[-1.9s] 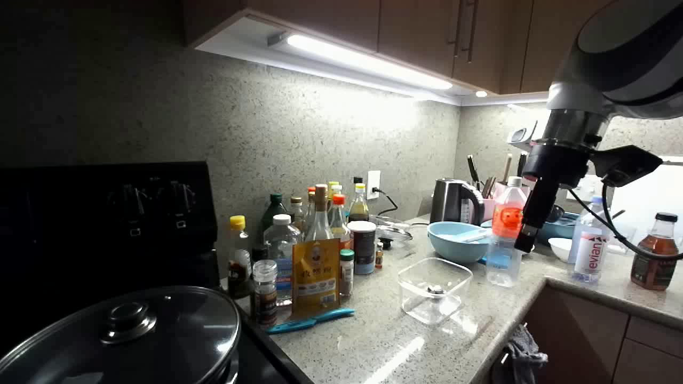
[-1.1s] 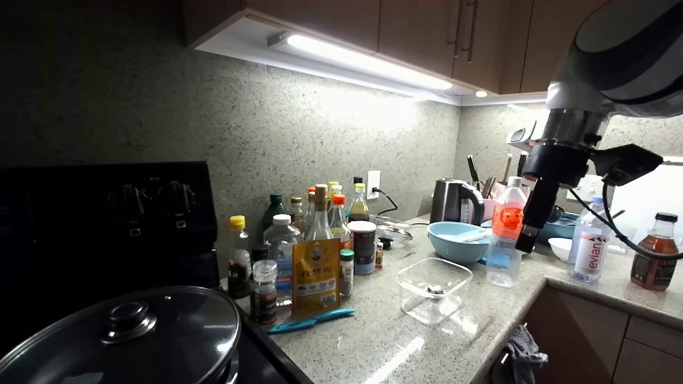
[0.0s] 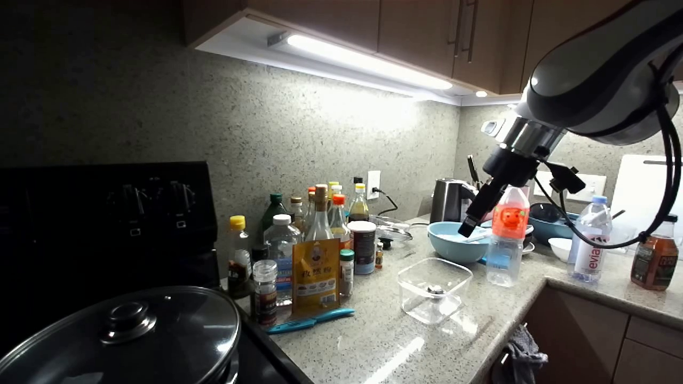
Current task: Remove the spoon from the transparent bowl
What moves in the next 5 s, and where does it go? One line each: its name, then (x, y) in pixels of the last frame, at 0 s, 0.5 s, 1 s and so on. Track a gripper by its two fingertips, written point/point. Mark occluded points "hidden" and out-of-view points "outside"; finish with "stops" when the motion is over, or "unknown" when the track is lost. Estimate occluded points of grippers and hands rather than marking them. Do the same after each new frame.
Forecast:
gripper: (474, 225)/(463, 235) (459, 246)/(446, 257) (458, 256)/(443, 267) (444, 242)/(428, 254) (444, 247)/(428, 259) (445, 262)/(433, 271) (440, 266)/(428, 274) (441, 275)/(429, 284) (430, 268)/(415, 276) (417, 262)/(397, 270) (429, 269)/(405, 275)

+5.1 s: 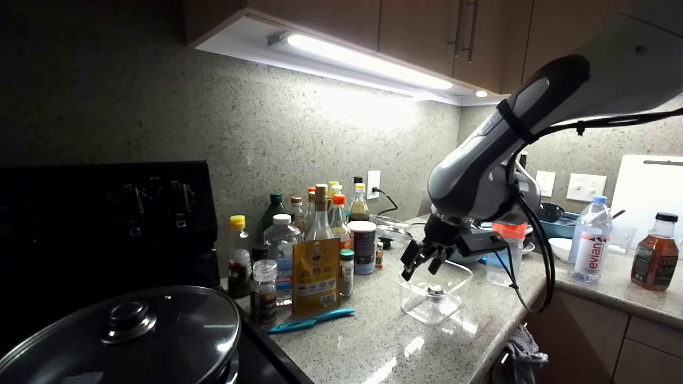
metal spoon: (438, 299) (432, 297) (432, 297) (432, 296) (430, 296) (430, 291) (429, 283) (412, 261) (411, 250) (427, 252) (457, 243)
transparent plastic bowl: (434, 290) (430, 292) (430, 292) (429, 292) (426, 292) (418, 291) (411, 288) stops
gripper: (430, 273)/(406, 278) (435, 282)/(409, 286) (442, 278)/(413, 278) (443, 282)/(414, 282) (443, 295)/(416, 295) (435, 296)/(422, 296) (428, 293)/(426, 293) (410, 269)/(409, 269) (407, 256)/(407, 256) (423, 261)/(422, 261) (453, 249)/(452, 249)

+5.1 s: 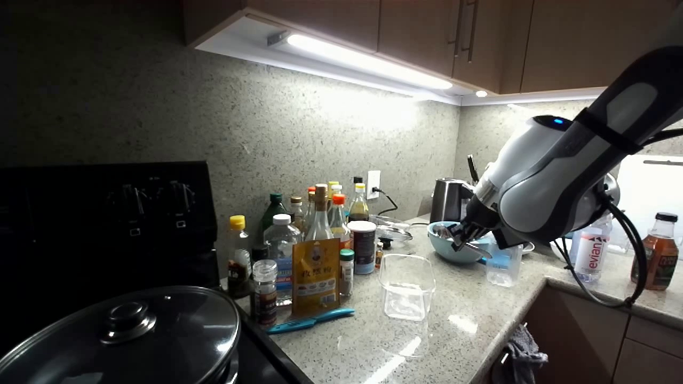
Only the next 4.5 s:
metal spoon: (461, 242) (459, 255) (461, 270) (461, 275) (457, 282) (449, 291) (442, 300) stops
gripper: (456, 248)/(455, 249) (452, 261)/(451, 261) (459, 280)/(458, 280) (463, 285)/(462, 285) (451, 282)/(450, 282) (446, 281)/(444, 281) (452, 278)/(435, 278) (459, 273)/(429, 272) stops

